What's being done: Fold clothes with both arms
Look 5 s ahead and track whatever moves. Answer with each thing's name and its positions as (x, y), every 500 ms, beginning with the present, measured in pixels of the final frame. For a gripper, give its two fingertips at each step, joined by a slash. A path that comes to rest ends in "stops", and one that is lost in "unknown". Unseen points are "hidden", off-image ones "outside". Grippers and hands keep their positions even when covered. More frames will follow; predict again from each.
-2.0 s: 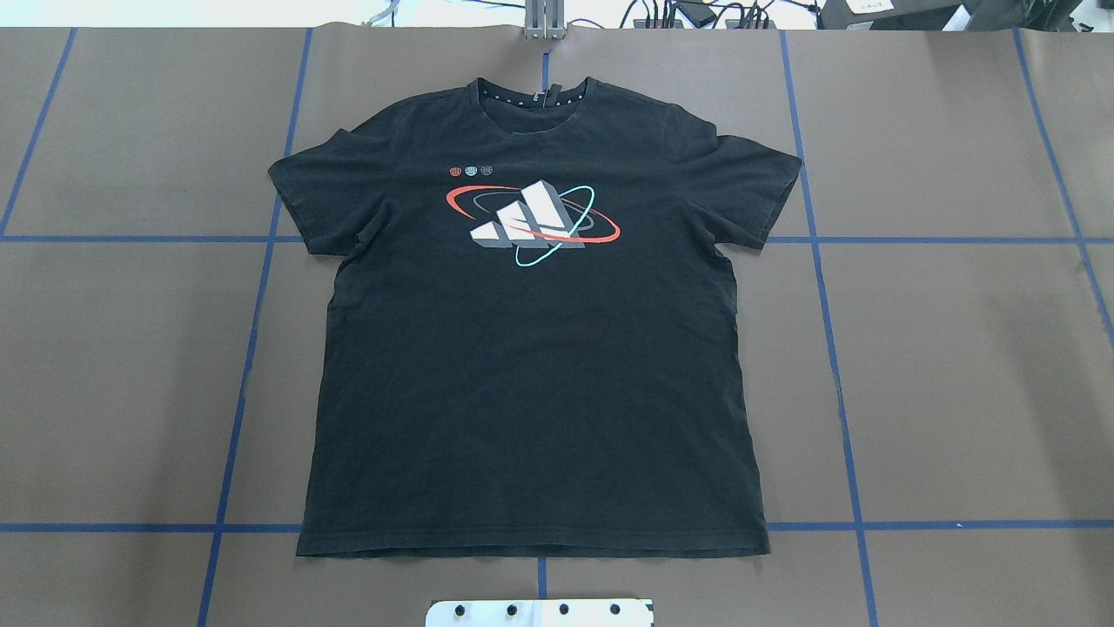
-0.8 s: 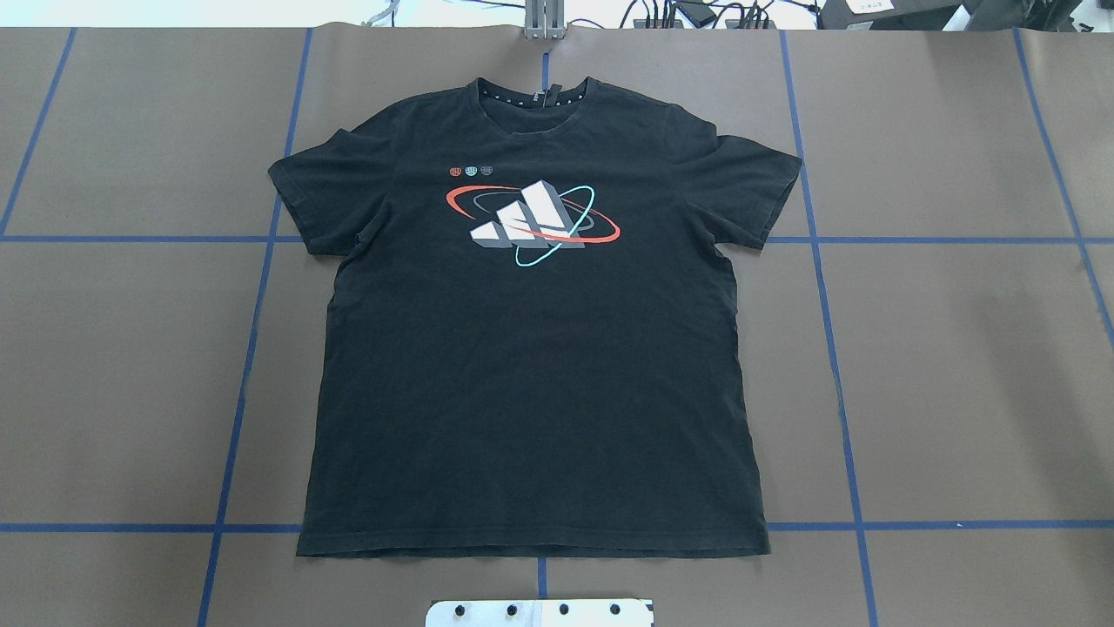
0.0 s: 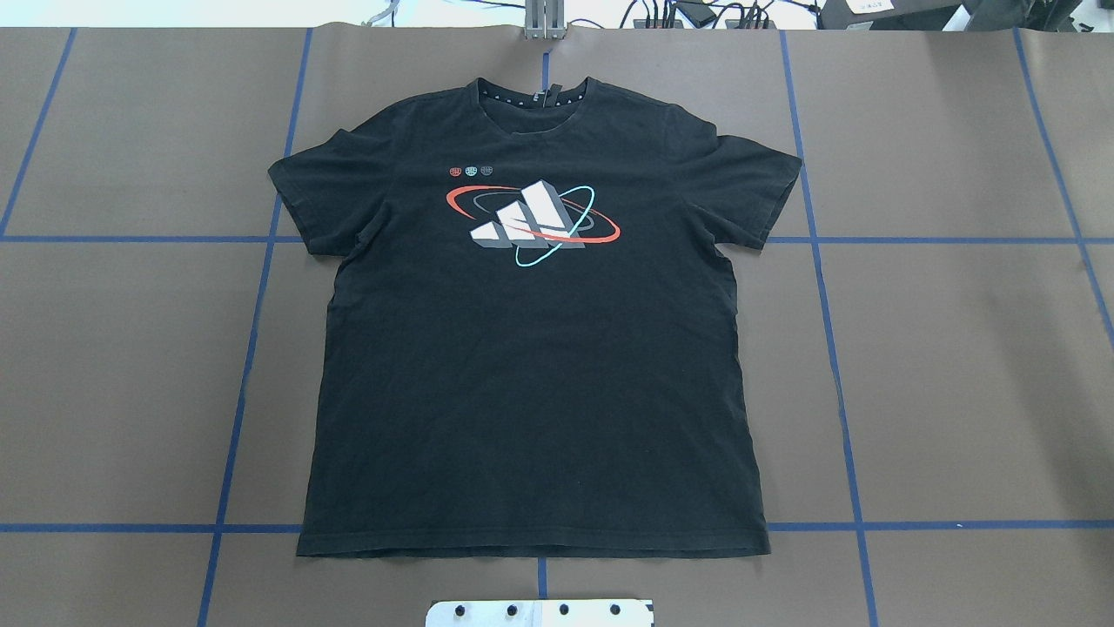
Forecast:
robot's left gripper: outside outside (0, 38)/(58, 73) (71, 62)/(127, 91) (80, 62)/(136, 91) stops
robot's right gripper: outside outside (965, 119)/(1025, 103) (844, 114)/(901, 106) (792, 138)/(844, 131) (776, 157)/(822, 151) (769, 157)/(805, 151) (778, 159)/(801, 155) (787, 162)/(802, 159) (789, 154)/(789, 154) (753, 124)/(753, 124)

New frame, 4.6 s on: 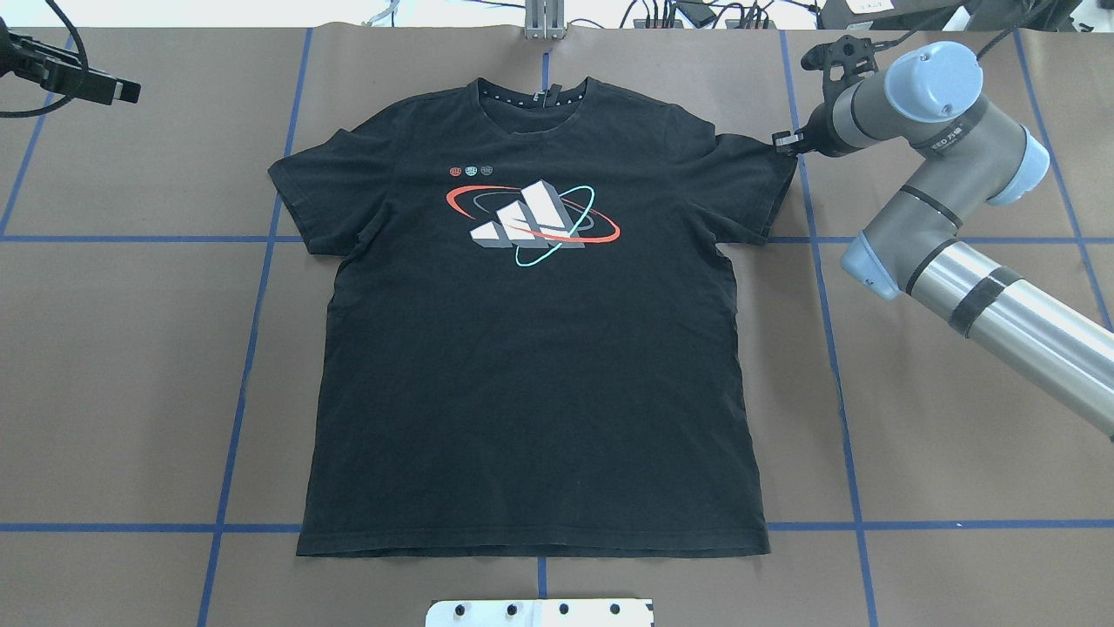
robot's left gripper: (82, 64)/(137, 93) (82, 65)/(137, 94) (82, 65)/(137, 94) (82, 65)/(137, 94) (83, 65)/(138, 94) (86, 67)/(141, 96) (123, 83)/(179, 107) (196, 116)/(251, 129) (232, 140)/(286, 149) (241, 155)/(288, 163) (259, 161)/(297, 167)
robot's right gripper: (784, 148)/(785, 148) (730, 118)/(730, 118) (641, 130)/(642, 130) (599, 142)/(599, 143) (590, 137)/(590, 137) (581, 131)/(606, 136) (607, 120)/(668, 124) (753, 132)/(817, 128) (876, 152)/(937, 139) (919, 158)/(980, 142) (921, 158)/(981, 143)

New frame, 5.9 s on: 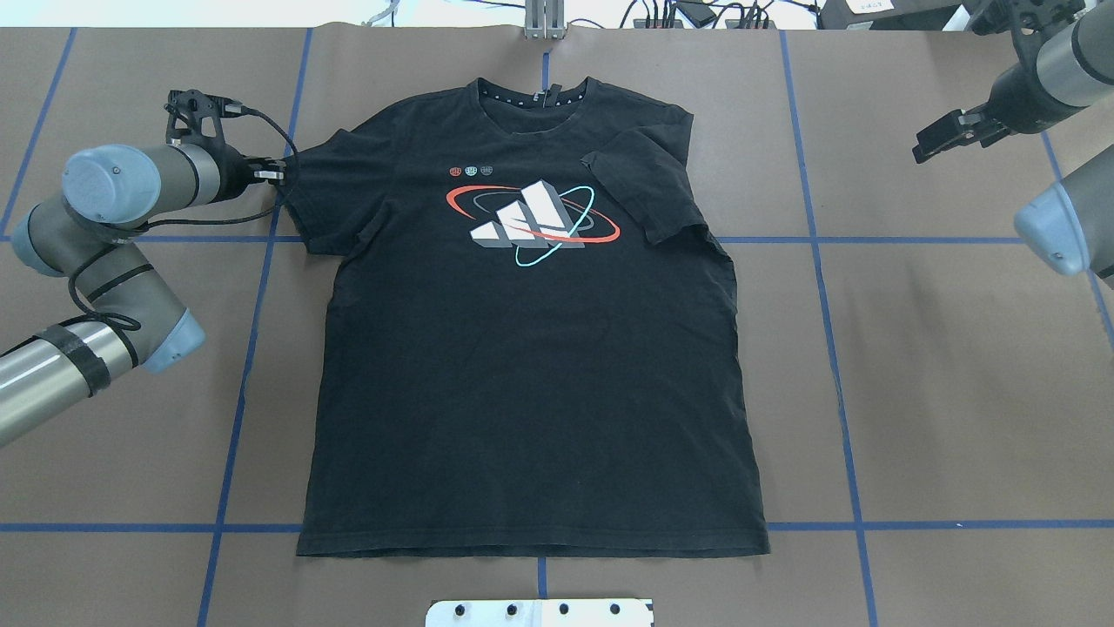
robot's left gripper: (270, 165)/(288, 168) (281, 163)/(282, 163) (305, 131)/(306, 131) (377, 133)/(378, 133) (442, 147)/(443, 147) (449, 148)/(455, 148) (403, 152)/(448, 153) (358, 173)/(419, 184) (304, 256)/(361, 283) (263, 352)/(326, 367) (285, 460)/(349, 467)
robot's right gripper: (918, 155)/(978, 140) (916, 154)/(977, 138) (915, 152)/(976, 137) (914, 151)/(975, 136) (914, 152)/(975, 136) (914, 152)/(974, 137) (896, 146)/(958, 136) (858, 163)/(922, 157) (817, 254)/(883, 250) (762, 392)/(832, 392) (746, 453)/(818, 451)

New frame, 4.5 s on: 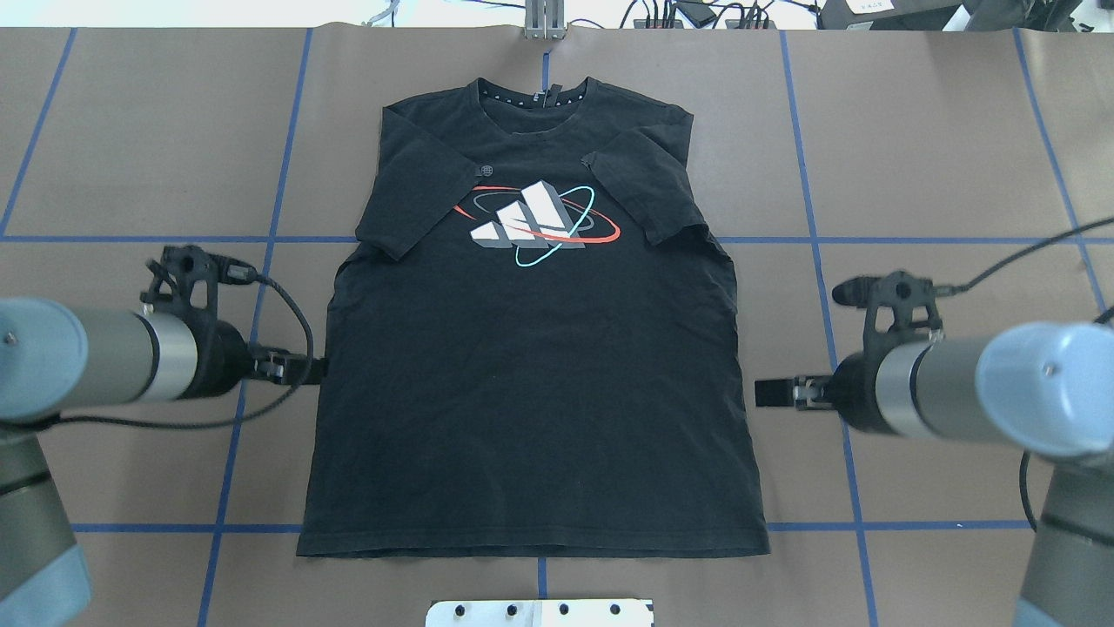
robot's left gripper: (262, 349)/(325, 364) (285, 458)/(349, 465) (297, 523)/(351, 528) (292, 538)/(337, 542) (295, 548)/(334, 552) (306, 552)/(327, 554) (319, 552)/(320, 552) stops
robot's right gripper: (763, 390)/(833, 389) (746, 453)/(818, 451) (745, 455)/(817, 452) (745, 455)/(817, 453) (745, 455)/(817, 453) (745, 456)/(817, 453) (740, 475)/(811, 474) (740, 510)/(809, 506) (748, 517)/(794, 515) (747, 533)/(786, 532) (751, 544)/(782, 543)

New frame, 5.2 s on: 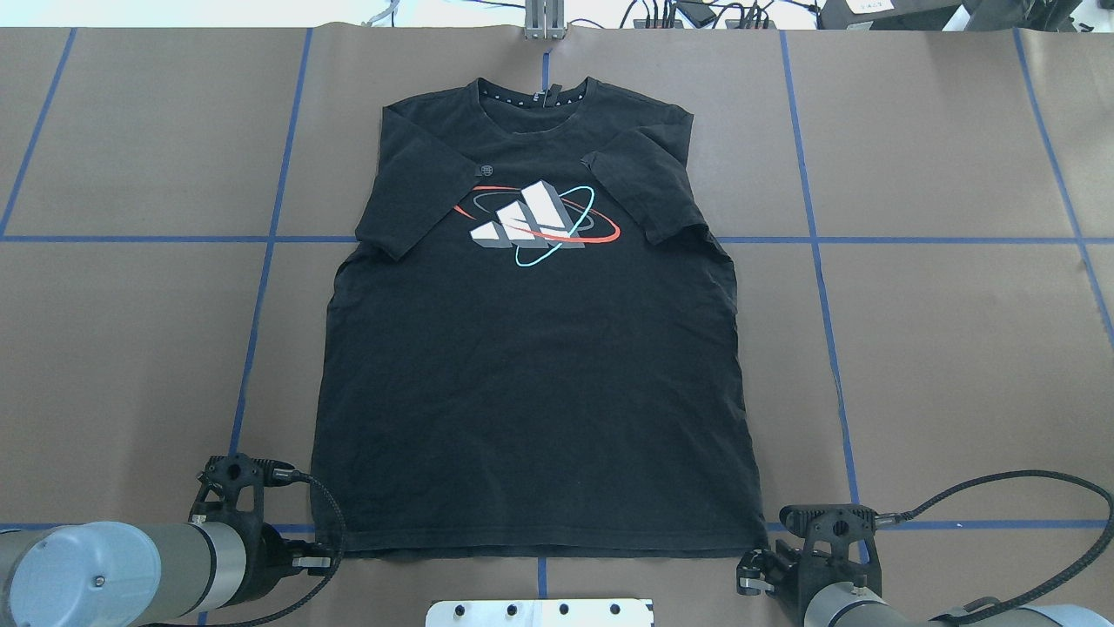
black printed t-shirt: (533, 331) (533, 331) (533, 331) (531, 337) (524, 366) (523, 385) (527, 395) (526, 346) (523, 319) (520, 299) (518, 288)
robot's left gripper: (323, 551)/(324, 551) (325, 551)/(326, 551) (325, 549)/(326, 549) (313, 525)/(314, 525) (276, 513)/(277, 514) (263, 612)/(264, 613) (305, 538)/(306, 539) (336, 382)/(338, 382) (329, 279)/(330, 279) (316, 194)/(317, 194) (321, 166)/(322, 167)
robot's right gripper: (757, 545)/(777, 545) (765, 547)/(769, 547) (762, 538)/(764, 538) (761, 487)/(764, 487) (760, 512)/(762, 512) outside (765, 532)/(767, 532) (742, 373)/(744, 373) (754, 295)/(756, 295) (733, 235)/(735, 235) (719, 199)/(721, 199)

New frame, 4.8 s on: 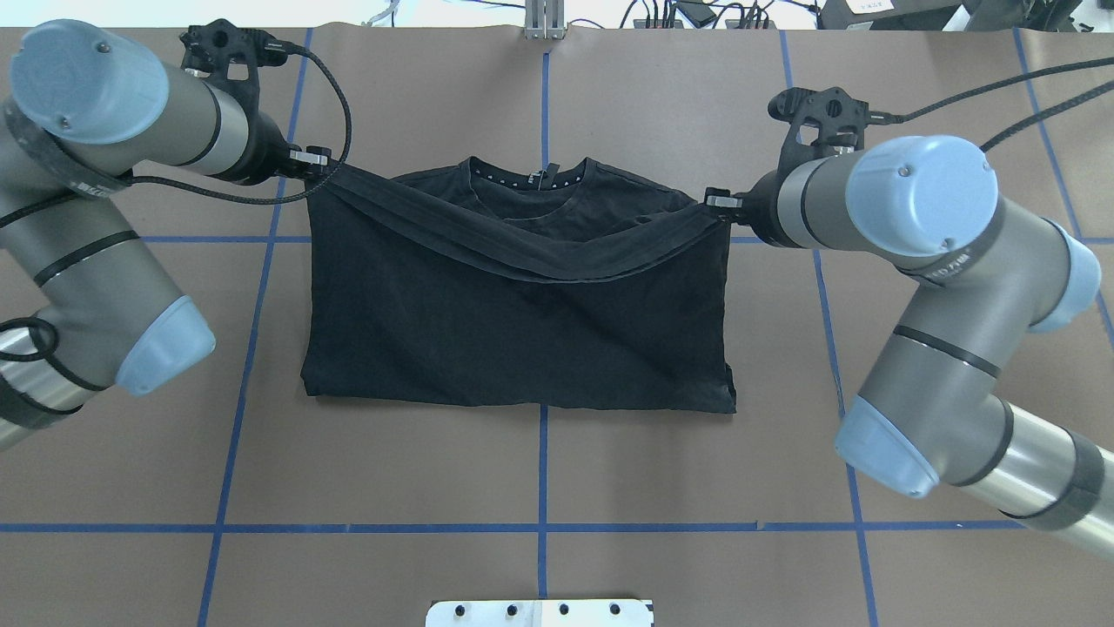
black printed t-shirt: (519, 293) (517, 283) (515, 282) (515, 282) (515, 282) (515, 282) (515, 282) (515, 282) (515, 282) (510, 276) (501, 267)
robot's left gripper: (313, 174)/(314, 174) (327, 163)/(328, 163) (335, 178)/(336, 178) (334, 171)/(347, 175) (291, 169)/(347, 188) (273, 231)/(329, 252) (275, 300)/(327, 320) (305, 346)/(353, 361) (311, 354)/(354, 367) (327, 359)/(342, 364) (327, 344)/(329, 345)
robot's right gripper: (726, 212)/(728, 213) (719, 200)/(720, 201) (732, 214)/(734, 214) (730, 210)/(737, 210) (709, 192)/(763, 193) (702, 191)/(768, 190) (700, 193)/(766, 192) stops

